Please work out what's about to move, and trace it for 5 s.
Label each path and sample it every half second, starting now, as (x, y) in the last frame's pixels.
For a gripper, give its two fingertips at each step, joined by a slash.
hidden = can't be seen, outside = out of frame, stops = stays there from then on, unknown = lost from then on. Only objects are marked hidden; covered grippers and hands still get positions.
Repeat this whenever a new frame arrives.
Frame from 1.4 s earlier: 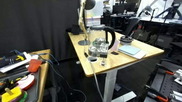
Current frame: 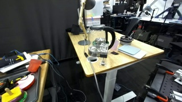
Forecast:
black-rimmed glass pot lid: (126, 39) (126, 39) (126, 39) (126, 39) (126, 39) (126, 39) (126, 39) (126, 39) (127, 39) (127, 38) (127, 33)
robot gripper: (131, 4)/(141, 5) (129, 12)/(139, 12) (127, 19)/(137, 20) (125, 25)/(136, 26) (124, 27)/(135, 29) (123, 33)/(133, 35) (123, 36)/(132, 38) (123, 37)/(131, 38) (125, 37)/(129, 38) (126, 37)/(128, 38) (125, 32)/(128, 32)

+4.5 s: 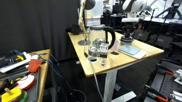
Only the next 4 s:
black-rimmed glass pot lid: (127, 38) (127, 33) (129, 27) (135, 33) (140, 38) (145, 44) (140, 46) stops
robot gripper: (126, 37)/(128, 38) (126, 31)/(128, 32) (128, 26)/(130, 27) (133, 31)/(136, 32) (139, 37)/(141, 37) (143, 41)/(147, 42) (136, 38)/(146, 41) (138, 30)/(149, 32) (143, 20)/(156, 21)

